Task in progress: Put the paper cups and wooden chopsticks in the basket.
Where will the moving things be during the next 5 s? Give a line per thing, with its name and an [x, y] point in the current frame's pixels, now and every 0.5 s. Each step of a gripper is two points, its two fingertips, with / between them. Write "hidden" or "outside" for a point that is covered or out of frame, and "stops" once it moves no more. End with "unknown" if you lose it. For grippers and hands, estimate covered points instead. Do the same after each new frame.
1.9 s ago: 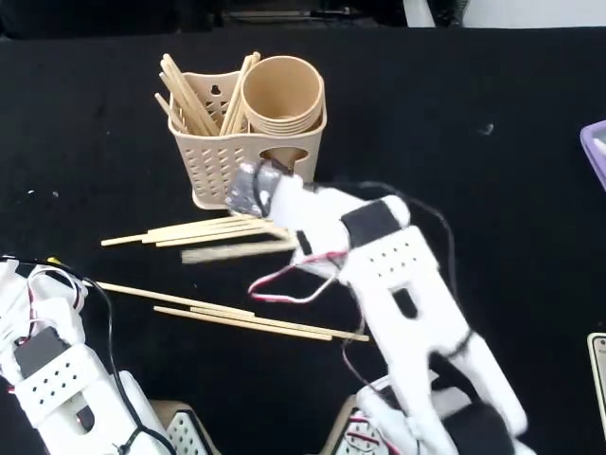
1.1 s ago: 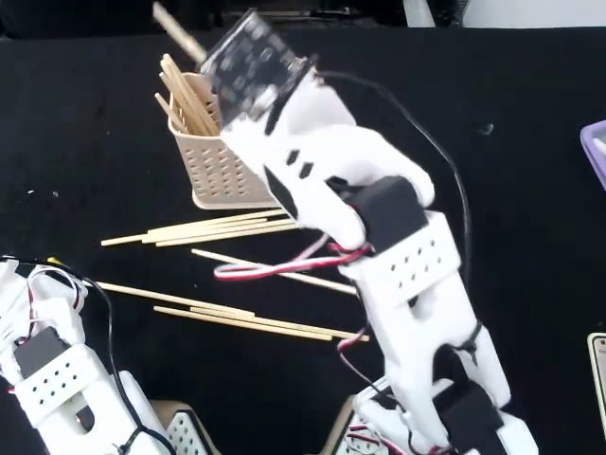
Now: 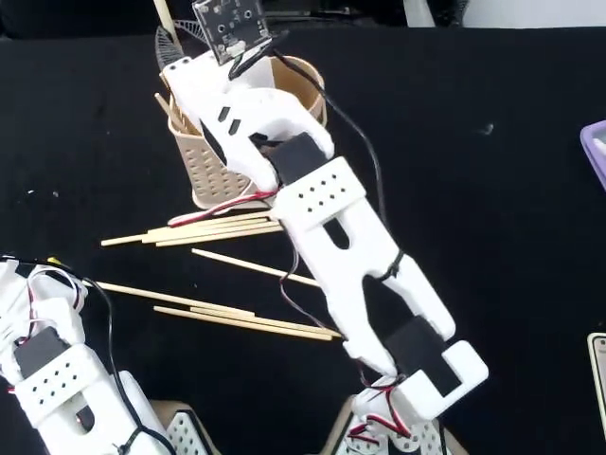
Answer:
wooden chopstick: [180, 49] [185, 116] [188, 132] stops
wooden chopstick: [242, 322] [242, 322] [242, 322] [242, 322] [243, 309] [219, 266] [178, 107] [179, 50] [183, 51] [190, 84] [196, 116]
wooden chopstick: [279, 323] [279, 323] [279, 323] [279, 323] [279, 311] [251, 277] [202, 132] [194, 74] [194, 73] [197, 93] [201, 110]
wooden chopstick: [168, 298] [168, 298] [168, 298] [168, 298] [169, 290] [171, 273] stops
left gripper: [40, 273]/[51, 260] [40, 273]/[51, 260] [40, 273]/[51, 260] [40, 273]/[51, 260] [40, 273]/[51, 260] [40, 273]/[51, 260] [40, 273]/[51, 260] [40, 273]/[51, 260] [40, 273]/[51, 260] [40, 273]/[51, 260] [86, 271]/[96, 267]
right gripper: [161, 27]/[175, 22] [171, 84]/[207, 70] [239, 256]/[257, 234] [256, 337]/[263, 313] [262, 315]/[265, 304] [255, 285]/[259, 275] [202, 141]/[213, 131] [176, 56]/[187, 48] [180, 60]/[191, 53] [193, 68]/[211, 55] [280, 125]/[306, 113]

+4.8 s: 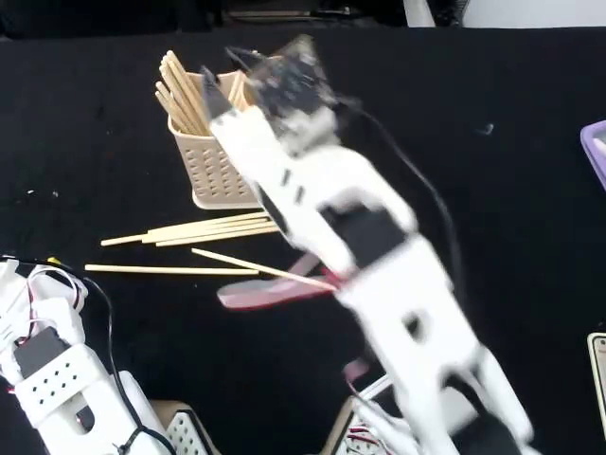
wooden chopstick: [171, 270] [171, 270] [171, 270] [171, 270] [171, 270] [171, 270] [171, 270] [171, 273] [171, 281] [170, 289] [170, 291]
wooden chopstick: [185, 231] [185, 231] [185, 231] [185, 231] [185, 232] [185, 232] [184, 235] [181, 246] [179, 250] [177, 254] [177, 255]
wooden chopstick: [225, 230] [225, 230] [225, 230] [225, 230] [225, 231] [225, 232] [225, 234] [224, 241] [224, 245] stops
wooden chopstick: [240, 233] [240, 233] [240, 233] [240, 233] [240, 234] [240, 235] [240, 237] [239, 244] [239, 249] [238, 255] [238, 256]
left gripper: [40, 273]/[51, 260] [154, 268]/[164, 278] [159, 254]/[174, 263] [150, 203]/[166, 209] [150, 208]/[164, 216] [150, 218]/[162, 227] [145, 204]/[159, 209] [162, 241]/[173, 255] [187, 272]/[200, 292] [211, 303]/[228, 330] [221, 295]/[240, 328]
right gripper: [204, 67]/[228, 49] [395, 210]/[423, 209] [379, 258]/[402, 254] [377, 260]/[401, 256] [376, 262]/[400, 258] [376, 263]/[400, 259] [376, 263]/[400, 259] [377, 262]/[401, 259] [383, 261]/[407, 258] [389, 260]/[413, 258] [390, 260]/[414, 258]

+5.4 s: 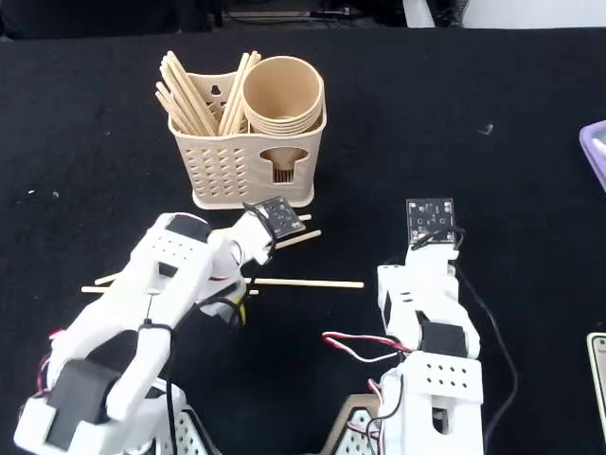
wooden chopstick: [170, 291] [170, 291] [170, 291] [175, 292] [193, 295] [210, 298] [197, 306] [175, 324] [165, 326] [173, 310] [182, 294]
wooden chopstick: [276, 282] [277, 280] [278, 279] [277, 279] [272, 279] [267, 279] [268, 280] [269, 293] [270, 300] stops
left gripper: [225, 283]/[243, 319] [229, 281]/[246, 317] [228, 278]/[245, 313] [222, 278]/[237, 310] [218, 287]/[228, 309] [214, 295]/[219, 308] [209, 301]/[213, 315] [210, 309]/[214, 324] [210, 308]/[215, 323] [215, 296]/[221, 310] [221, 284]/[228, 296]

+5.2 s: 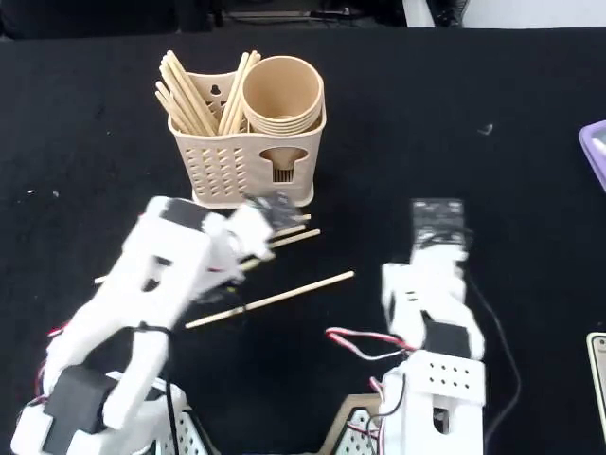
wooden chopstick: [185, 288] [221, 294] [240, 296] [240, 297] [235, 284] [232, 275] [232, 275] [232, 276] [236, 285] stops
wooden chopstick: [270, 300] [274, 311] [278, 323] [278, 323] [273, 310] [269, 298] [269, 296] [272, 304] [274, 315] stops
left gripper: [223, 280]/[230, 292] [260, 287]/[268, 307] [280, 285]/[289, 312] [277, 290]/[287, 319] [267, 280]/[278, 315] [262, 268]/[273, 300] [262, 263]/[274, 291] [259, 266]/[270, 301] [265, 277]/[275, 313] [269, 283]/[280, 319] [267, 278]/[277, 313]
right gripper: [394, 259]/[418, 257] [421, 253]/[444, 255] [429, 252]/[452, 256] [424, 251]/[446, 254] stops

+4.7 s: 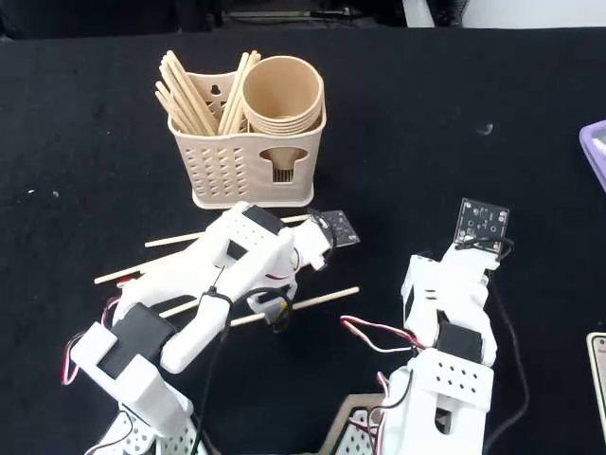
wooden chopstick: [240, 287] [239, 287] [239, 286] [239, 287] [240, 288] [235, 287] [233, 278] [229, 263] stops
wooden chopstick: [275, 312] [274, 309] [273, 307] [273, 309] [275, 313] [274, 310] [270, 297] [249, 253] [207, 174] [183, 97] [182, 63]
left gripper: [270, 283]/[280, 319] [265, 275]/[275, 309] [260, 267]/[270, 299] [261, 266]/[270, 298] [267, 277]/[276, 312] [266, 284]/[277, 319] [263, 283]/[270, 305] [248, 254]/[253, 265] [203, 185]/[210, 193] [178, 106]/[190, 107] [177, 57]/[191, 54]

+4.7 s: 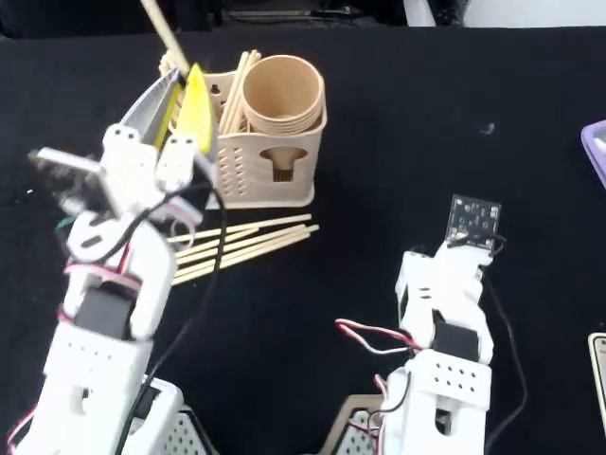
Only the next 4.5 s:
wooden chopstick: [229, 263] [229, 263] [229, 263] [229, 263] [229, 263] [229, 263] [228, 265] [240, 283] [212, 220] [151, 95]
wooden chopstick: [184, 68] [181, 59] [207, 112] stops
wooden chopstick: [237, 254] [237, 254] [237, 254] [237, 254] [237, 254] [237, 254] [237, 257] [252, 276] [221, 212] [152, 87]
left gripper: [181, 68]/[196, 64] [175, 50]/[187, 47] [169, 67]/[212, 60] [193, 252]/[206, 276] [186, 258]/[195, 283] [186, 259]/[195, 283] [195, 269]/[202, 289] [205, 292]/[209, 306] [189, 233]/[197, 242] [158, 115]/[173, 119]

